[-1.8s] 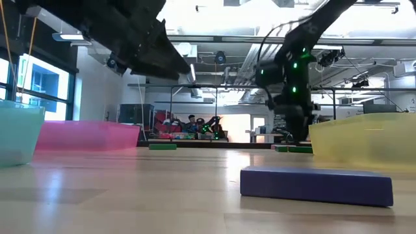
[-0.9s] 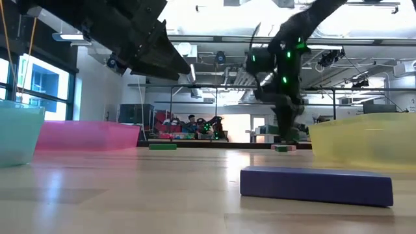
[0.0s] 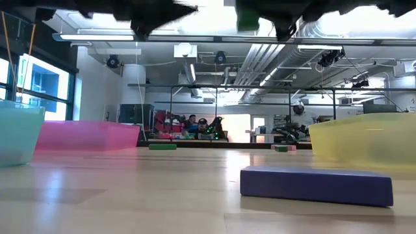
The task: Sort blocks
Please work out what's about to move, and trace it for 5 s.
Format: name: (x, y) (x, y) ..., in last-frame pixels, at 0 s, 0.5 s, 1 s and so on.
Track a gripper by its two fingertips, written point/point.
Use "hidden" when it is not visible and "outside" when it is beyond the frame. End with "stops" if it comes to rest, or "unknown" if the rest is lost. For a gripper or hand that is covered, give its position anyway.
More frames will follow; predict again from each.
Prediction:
green block: (248, 12) (249, 3) (252, 4) (213, 29) (137, 74) hidden hidden hidden hidden hidden hidden
purple block: (316, 186) (316, 186) (316, 186) (316, 186) (316, 186) (316, 186) (316, 186) (316, 186) (314, 185) (301, 182) (296, 135)
robot's left gripper: (196, 11)/outside outside outside outside (157, 53)/(158, 53) (94, 115)/(95, 116) (97, 121)/(105, 125) (105, 112)/(116, 115) (144, 71)/(153, 63) (150, 74)/(159, 65) (152, 56)/(160, 45)
robot's right gripper: (235, 4)/(235, 7) outside outside outside/(247, 5) (273, 71)/(271, 80) (269, 70)/(268, 79) (304, 115)/(292, 123) (372, 124)/(323, 133) (355, 175)/(291, 160) (338, 209)/(292, 190) (299, 169)/(290, 166)

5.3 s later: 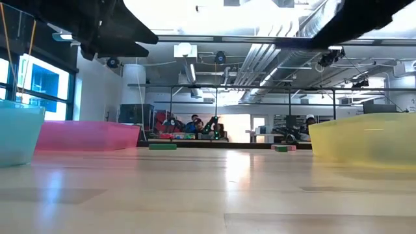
purple block: (306, 44) (361, 99) hidden hidden hidden hidden hidden hidden hidden hidden hidden
green block: (162, 147) (162, 147) (162, 147) (162, 147) (162, 147) (165, 147) (168, 147) (196, 144) (157, 83) (103, 98) hidden
robot's left gripper: (149, 53)/(157, 42) (150, 56)/(159, 44) (168, 78)/(179, 68) (169, 92)/(180, 91) (169, 132)/(179, 135) (161, 138)/(173, 140) (163, 153)/(172, 155) (195, 149)/(198, 150) (169, 80)/(173, 81) (103, 89)/(106, 91) (96, 121)/(102, 123)
robot's right gripper: (306, 50)/(305, 51) (376, 112)/(380, 112) (376, 134)/(379, 134) (351, 102)/(359, 105) (301, 3)/(298, 26) (301, 64)/(300, 81) (297, 71)/(296, 88) (293, 65)/(293, 83) (288, 60)/(290, 77) stops

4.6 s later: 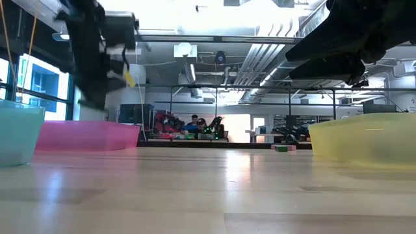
pink block: (283, 148) (283, 148) (283, 148) (283, 148) (283, 148) (283, 148) (283, 148) (289, 134) (272, 66) (268, 13) hidden
robot's left gripper: (97, 104)/(100, 106) (96, 121)/(103, 125) (107, 118)/(115, 121) (168, 74)/(174, 67) (188, 57)/(195, 46) (191, 64)/(198, 54) (190, 63)/(197, 52) (188, 63)/(195, 52) (205, 48)/(210, 38) (227, 15)/outside outside
robot's right gripper: (287, 59)/(289, 76) (286, 59)/(289, 76) (287, 67)/(291, 82) (274, 66)/(284, 74) (280, 129)/(293, 129) (282, 131)/(294, 129) (285, 149)/(293, 147) (290, 132)/(293, 132) (270, 77)/(271, 80) (257, 7)/(256, 13) outside

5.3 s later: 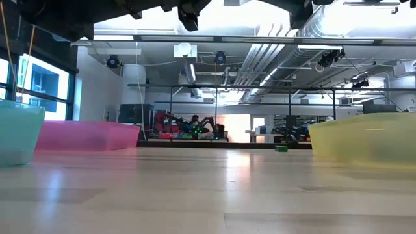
pink block: hidden (210, 5) (23, 68) hidden hidden hidden hidden hidden hidden hidden hidden
green block: (281, 149) (281, 149) (281, 149) (281, 149) (281, 149) (281, 149) (281, 149) (281, 149) (275, 148) (258, 113) (238, 27)
teal plastic bin: (14, 133) (14, 133) (14, 133) (14, 133) (16, 133) (26, 133) stops
robot's left gripper: outside outside (39, 78)/(34, 76) outside outside (97, 31)/(90, 22) (146, 31)/(160, 24) (171, 49)/(185, 44) (176, 57)/(190, 53) (173, 75)/(186, 69) (187, 45)/(194, 32)
robot's right gripper: outside (244, 11)/(243, 29) (246, 21)/(245, 38) (238, 28)/(240, 43) (238, 28)/(240, 44) (226, 81)/(234, 83) (251, 119)/(265, 117) (278, 141)/(294, 139) (274, 154)/(285, 154) (263, 146)/(266, 146) (239, 59)/(241, 63)

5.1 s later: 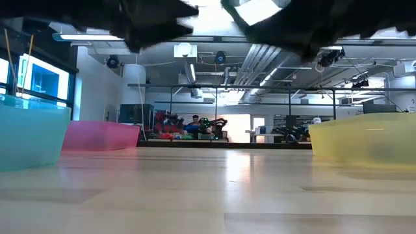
green block: (235, 16) hidden hidden (162, 26) (125, 78) hidden hidden hidden hidden hidden hidden
teal plastic bin: (28, 133) (28, 133) (28, 133) (28, 133) (28, 133) (28, 133) (28, 133) (28, 133) (27, 133) (16, 132) (3, 126)
robot's left gripper: (192, 32)/(197, 17) outside outside outside (136, 73)/(139, 73) (96, 122)/(100, 123) (83, 131)/(92, 136) (93, 97)/(98, 94) (19, 107)/outside outside outside
robot's right gripper: (245, 40)/(246, 44) outside outside outside/(227, 7) (230, 11)/(234, 27) (231, 14)/(235, 29) (233, 21)/(236, 35) (234, 24)/(237, 37) stops

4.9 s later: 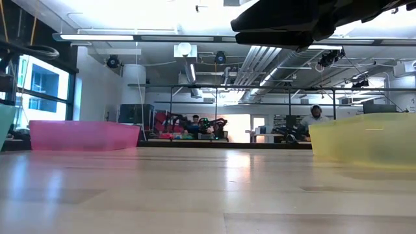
robot's left gripper: outside outside (6, 89)/outside (134, 41)/(136, 36) (165, 34)/(169, 26) (168, 21)/(170, 11) (149, 53)/(150, 43) (133, 52)/(132, 42) (108, 50)/(105, 41) (112, 61)/(107, 52) (112, 63)/(107, 57)
robot's right gripper: (234, 26)/(237, 39) (235, 19)/(238, 33) (293, 72)/(292, 83) (338, 141)/(343, 140) (328, 103)/(331, 105) (369, 9)/(359, 21) outside/(354, 2) outside/(354, 9) (367, 21)/(350, 34) (352, 38)/(340, 47) (332, 59)/(324, 66)

